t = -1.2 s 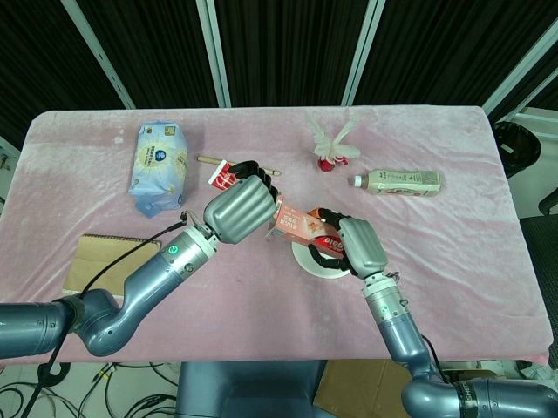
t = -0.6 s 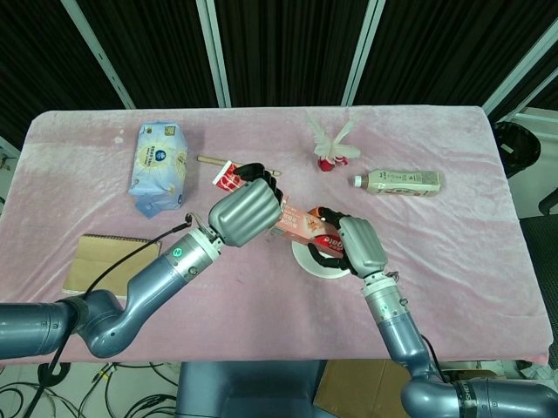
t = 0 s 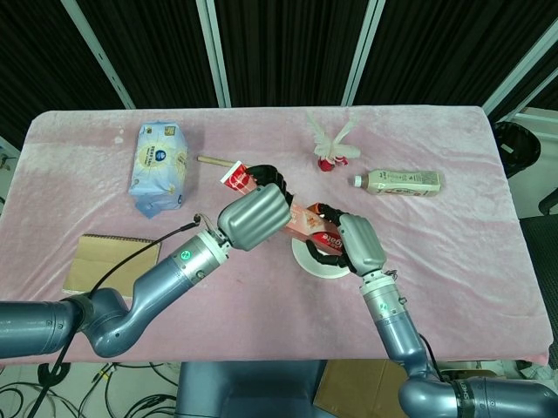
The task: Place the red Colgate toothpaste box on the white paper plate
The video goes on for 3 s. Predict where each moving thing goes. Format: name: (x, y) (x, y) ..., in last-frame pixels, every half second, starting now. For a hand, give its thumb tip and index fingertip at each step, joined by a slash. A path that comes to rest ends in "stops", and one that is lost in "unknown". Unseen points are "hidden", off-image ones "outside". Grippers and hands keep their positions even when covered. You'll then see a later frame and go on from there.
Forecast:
red Colgate toothpaste box: (312, 229) (324, 209) (343, 205) (348, 217) (337, 233) (328, 240) (326, 244)
red toothpaste tube: (258, 193) (312, 200) hidden hidden hidden hidden hidden
left robot hand: (260, 199)/(275, 196) (274, 197)/(346, 195) (270, 196)/(341, 176) (209, 207)/(266, 168) (139, 228)/(171, 177) (107, 250)/(122, 193) (92, 270)/(93, 208)
right robot hand: (308, 241)/(309, 208) (320, 235)/(332, 200) (335, 221)/(348, 188) (344, 230)/(352, 201) (337, 247)/(340, 219) (333, 254)/(337, 218) (337, 258)/(343, 208)

